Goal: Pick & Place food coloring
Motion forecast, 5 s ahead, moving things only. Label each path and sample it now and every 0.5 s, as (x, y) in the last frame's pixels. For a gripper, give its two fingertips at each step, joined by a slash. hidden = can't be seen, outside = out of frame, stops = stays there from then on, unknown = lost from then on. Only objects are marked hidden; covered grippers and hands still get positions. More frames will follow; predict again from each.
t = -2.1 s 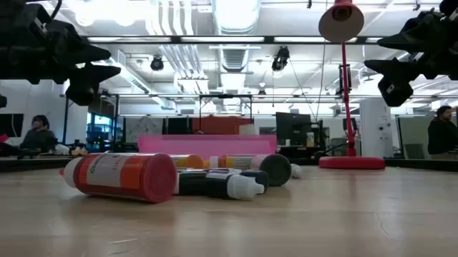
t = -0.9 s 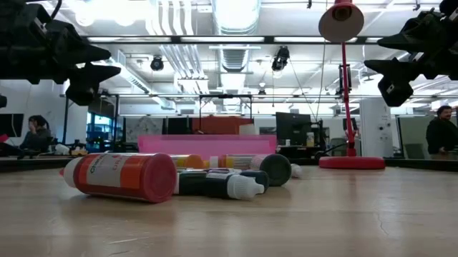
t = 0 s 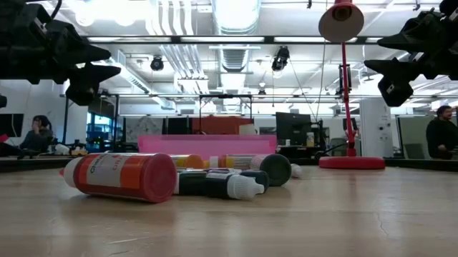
small dark dropper bottle with white cap: (286, 171) (286, 171) (286, 171) (286, 171) (286, 171) (286, 171) (286, 171) (286, 171) (293, 171) (300, 170) (303, 170)
robot's right gripper: (378, 45)/(366, 63) (378, 45)/(366, 63) (375, 43)/(364, 63) (349, 46)/(348, 63) (337, 55)/(337, 72) (312, 105)/(321, 117) (290, 145)/(308, 157) (279, 156)/(306, 163) (285, 174)/(315, 178) (290, 173)/(310, 175) (302, 177)/(312, 178)

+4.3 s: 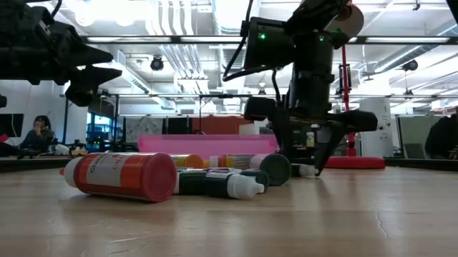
small dark dropper bottle with white cap: (299, 171) (302, 170) (304, 170) (307, 169) (257, 110) (248, 132) hidden hidden hidden hidden hidden
robot's left gripper: (119, 78)/(114, 68) (119, 78)/(114, 68) (119, 78)/(114, 68) (119, 78)/(114, 68) (119, 78)/(114, 68) (119, 78)/(114, 69) (119, 78)/(114, 69) (120, 70)/(116, 57) (120, 64)/(119, 49) (124, 52)/(122, 38) (120, 100)/(124, 93)
robot's right gripper: (287, 172)/(314, 175) (299, 176)/(312, 177) (305, 179)/(313, 179) (316, 171)/(319, 173) (249, 102)/(252, 105) (247, 136)/(251, 138) (244, 140)/(254, 145) (218, 81)/(226, 88) (219, 75)/(227, 83) (211, 62)/(218, 70) (207, 50)/(214, 58)

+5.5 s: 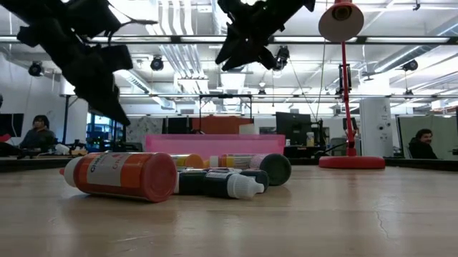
small dark dropper bottle with white cap: hidden hidden hidden hidden (176, 91) (180, 105) hidden hidden hidden hidden hidden
robot's left gripper: (127, 121)/(125, 120) (129, 143)/(123, 142) (153, 174)/(148, 176) (154, 177)/(152, 178) (151, 120)/(151, 119) (178, 103)/(179, 103) (173, 113)/(177, 114) (150, 96)/(154, 93) (120, 104)/(119, 104) (103, 108)/(101, 107) (80, 119)/(78, 118)
robot's right gripper: (218, 64)/(223, 70) (229, 77)/(233, 81) (241, 87)/(244, 90) (243, 89)/(245, 91) (243, 89)/(245, 91) (243, 85)/(245, 86) (254, 84)/(256, 87) (250, 80)/(250, 85) (250, 73)/(258, 86) (265, 114)/(284, 121) (250, 154)/(278, 163)

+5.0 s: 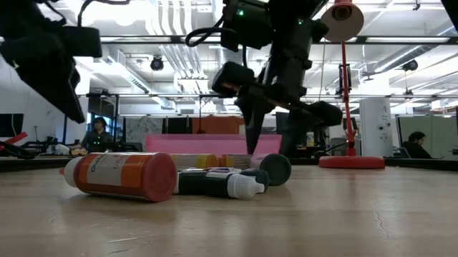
large green food coloring bottle: (270, 169) (278, 169) (286, 150) (258, 76) (250, 54) (246, 60) (244, 64) (246, 65) (246, 66) (246, 66) (237, 78)
robot's left gripper: (80, 119)/(78, 118) (66, 132)/(65, 131) (71, 131)/(71, 130) (79, 127)/(79, 125) (107, 100)/(112, 91) (164, 64)/(169, 49) (206, 48)/(211, 30) (220, 51)/(225, 35) (227, 47)/(229, 41) (226, 46)/(226, 46) (226, 49)/(226, 48)
robot's right gripper: (250, 154)/(278, 163) (245, 172)/(274, 179) (260, 161)/(275, 165) (240, 64)/(250, 70) (228, 43)/(237, 51) (219, 33)/(226, 43) (220, 51)/(227, 58) (222, 54)/(229, 61) stops

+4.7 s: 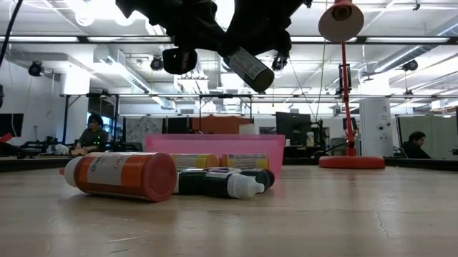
large green food coloring bottle: (246, 66) (231, 85) (216, 104) (202, 120) (188, 135) (179, 144) stops
robot's left gripper: (226, 47)/(226, 46) (224, 51)/(225, 51) (213, 77)/(213, 77) (202, 68)/(202, 68) (190, 106)/(190, 106) (182, 119)/(184, 119) (179, 112)/(185, 112) (168, 79)/(167, 75) (109, 105)/(94, 99) (79, 137)/(52, 137) (96, 176)/(69, 180)
robot's right gripper: (222, 55)/(229, 62) (222, 56)/(230, 63) (221, 40)/(238, 53) (237, 32)/(253, 41) (238, 45)/(256, 55) (239, 49)/(257, 58) (243, 55)/(258, 63) (257, 64)/(260, 71) (268, 32)/(261, 50) (287, 40)/(278, 63) (290, 52)/(281, 71)

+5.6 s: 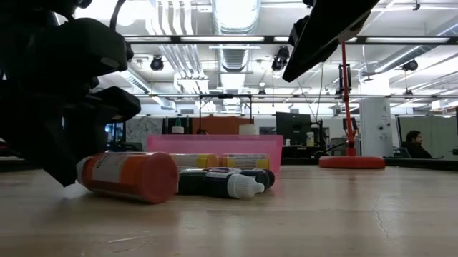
large orange food coloring bottle: (127, 176) (145, 175) (145, 175) (130, 171) (65, 144) (4, 114) hidden (25, 102) (86, 56) (141, 61) (167, 51)
large dark red food coloring bottle: hidden hidden hidden hidden (136, 167) (126, 167) (128, 167) stops
robot's left gripper: (92, 179)/(77, 181) (112, 185)/(96, 191) (127, 175)/(105, 182) (123, 176)/(110, 180) (27, 106)/(11, 104) outside outside outside (73, 55)/(67, 51) (123, 75)/(119, 73) (146, 50)/(144, 46)
robot's right gripper: (296, 63)/(286, 80) (308, 87)/(301, 101) (317, 103)/(311, 114) (319, 108)/(313, 117) (298, 108)/(299, 114) (281, 122)/(297, 129) (284, 124)/(299, 131) (282, 117)/(294, 129) (193, 28)/(198, 47) (169, 12)/(177, 32) (177, 44)/(184, 59)

